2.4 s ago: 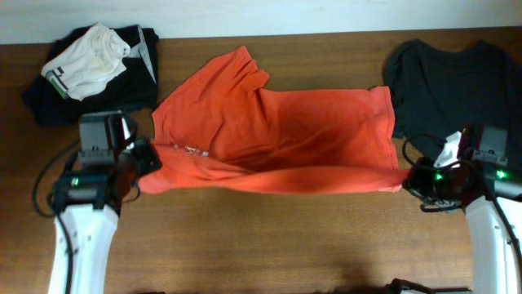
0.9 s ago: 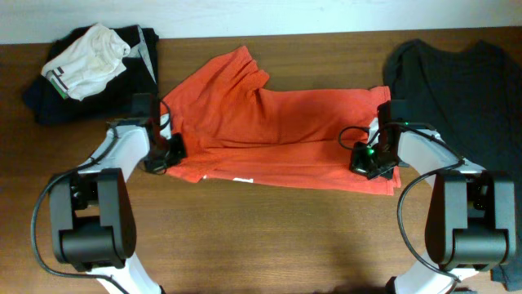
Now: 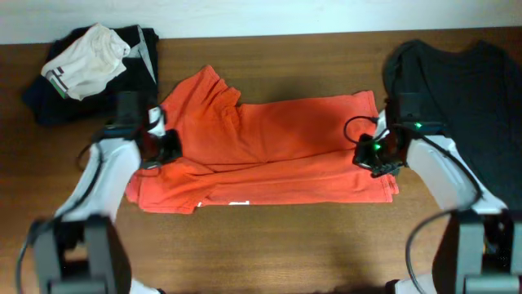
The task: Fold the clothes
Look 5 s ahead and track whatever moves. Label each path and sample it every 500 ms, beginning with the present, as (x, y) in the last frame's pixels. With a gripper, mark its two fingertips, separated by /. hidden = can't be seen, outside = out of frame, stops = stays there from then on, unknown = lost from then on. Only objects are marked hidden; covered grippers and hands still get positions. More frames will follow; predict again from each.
red T-shirt: (257, 154) (251, 174) (252, 193) (254, 198) stops
robot's left gripper: (176, 153)/(176, 153) (166, 173)/(166, 173) (120, 188)/(150, 171) (144, 119)/(175, 115) (159, 131)/(159, 131) (159, 131)/(159, 131) (159, 130)/(159, 130) (159, 130)/(159, 130) (159, 130)/(159, 130) (161, 130)/(161, 130) (144, 139)/(173, 139)
robot's right gripper: (358, 162)/(358, 162) (342, 182)/(342, 182) (348, 194)/(384, 207) (347, 172)/(387, 183) (351, 158)/(390, 168) (346, 132)/(372, 135) (380, 119)/(388, 121) (396, 89)/(424, 99) (357, 123)/(377, 126) (364, 133)/(364, 133) (365, 130)/(365, 130)

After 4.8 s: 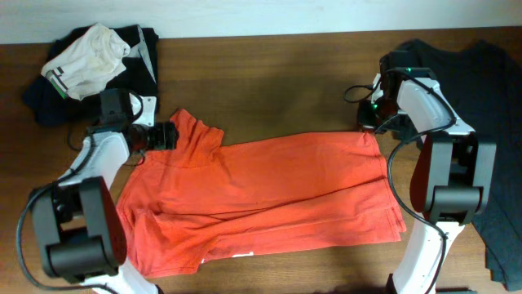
red T-shirt: (254, 198) (255, 199) (259, 205) (266, 220) (271, 225) (274, 227) (274, 227) (274, 227) (252, 215) (224, 200) (225, 197)
robot's left gripper: (150, 135)/(178, 134) (156, 137)/(156, 137) (148, 169)/(148, 169) (149, 208)/(149, 208) (148, 216)/(148, 216) (145, 226)/(164, 215) (184, 215)/(186, 214) (203, 227)/(203, 227) (136, 172)/(141, 170) (111, 151)/(138, 140) (114, 151)/(148, 137)
robot's right gripper: (365, 130)/(365, 130) (365, 132)/(366, 132) (384, 142)/(384, 142) (399, 169)/(399, 169) (423, 186)/(423, 186) (421, 196)/(433, 202) (396, 184)/(425, 197) (375, 184)/(386, 187) (373, 184)/(388, 188) (346, 192)/(374, 203) (329, 216)/(335, 220)

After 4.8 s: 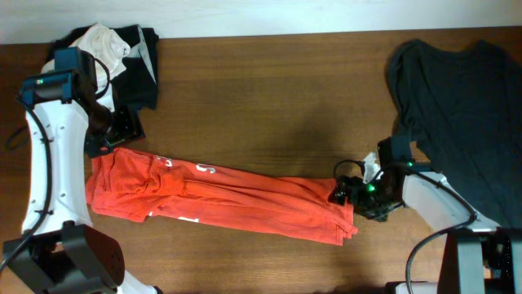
red T-shirt: (219, 197) (235, 198) (243, 190) (225, 190) (222, 190) (222, 190) (222, 190) (222, 190) (222, 190) (223, 190) (240, 189)
robot's left gripper: (115, 149)/(145, 137) (114, 153)/(149, 139) (116, 152)/(151, 137) (116, 152)/(151, 137) (116, 153)/(151, 137) (116, 153)/(152, 138) (116, 153)/(151, 138) (116, 153)/(152, 138) (116, 153)/(152, 138) (116, 152)/(151, 137) (121, 160)/(159, 145)
robot's right gripper: (329, 201)/(354, 212) (360, 209)/(360, 209) (327, 170)/(327, 170) (266, 188)/(267, 188) (252, 185)/(291, 183) (270, 190)/(283, 189) (241, 183)/(254, 182) (279, 182)/(280, 182) (252, 178)/(256, 177) (242, 189)/(249, 189) (315, 179)/(323, 180)

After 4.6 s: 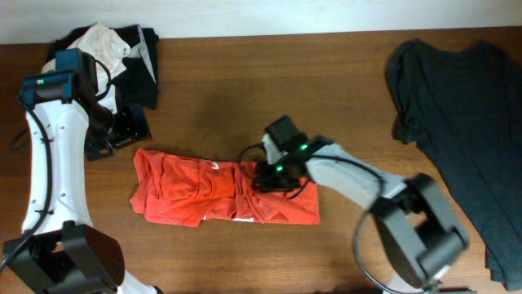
red T-shirt: (223, 190) (244, 189) (265, 187) (277, 186) (277, 186) (282, 186) (244, 176) (259, 178) (271, 180) stops
robot's left gripper: (116, 152)/(151, 137) (121, 163)/(159, 148) (121, 166)/(159, 152) (160, 179)/(192, 168) (196, 184)/(219, 170) (213, 185)/(214, 185) (204, 143)/(204, 143) (289, 173)/(302, 178) (209, 131)/(249, 136) (209, 167)/(243, 170) (208, 165)/(245, 169)
robot's right gripper: (253, 187)/(266, 187) (306, 186)/(308, 186) (315, 192)/(315, 192) (338, 169)/(364, 178) (350, 164)/(379, 172) (348, 167)/(377, 175) (326, 166)/(355, 170) (332, 168)/(358, 176) (322, 174)/(343, 177) (291, 192)/(299, 193) (344, 163)/(383, 170)

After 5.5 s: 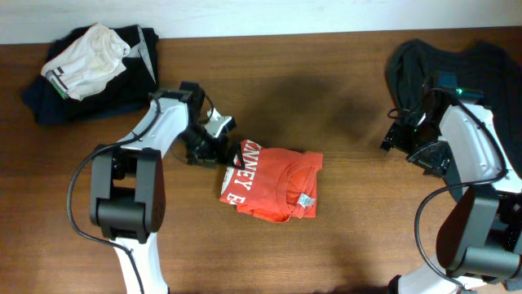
red T-shirt: (272, 181) (257, 155) (208, 99) (143, 55) (101, 47) (94, 60) (92, 64) stops
robot's left gripper: (217, 165)/(245, 167) (247, 178)/(248, 178) (162, 78)/(164, 79) (109, 42)/(111, 41) (53, 54)/(56, 52) (46, 62)/(68, 47) (80, 74)/(115, 63) (47, 115)/(101, 98) (153, 231)/(195, 229) (170, 173)/(212, 194) (149, 174)/(196, 187)

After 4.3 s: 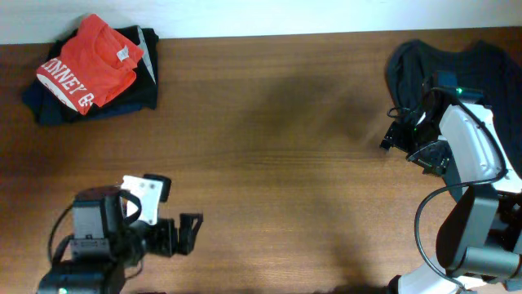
robot's left gripper: (160, 208)/(201, 215) (161, 168)/(206, 186) (153, 182)/(196, 193) stops
robot's right gripper: (387, 152)/(423, 171) (387, 152)/(423, 171) (387, 152)/(423, 171) (387, 152)/(423, 171) (382, 141)/(421, 159) (400, 159)/(445, 177) (378, 226)/(416, 241) (364, 188)/(403, 187) (354, 182)/(394, 174) stops

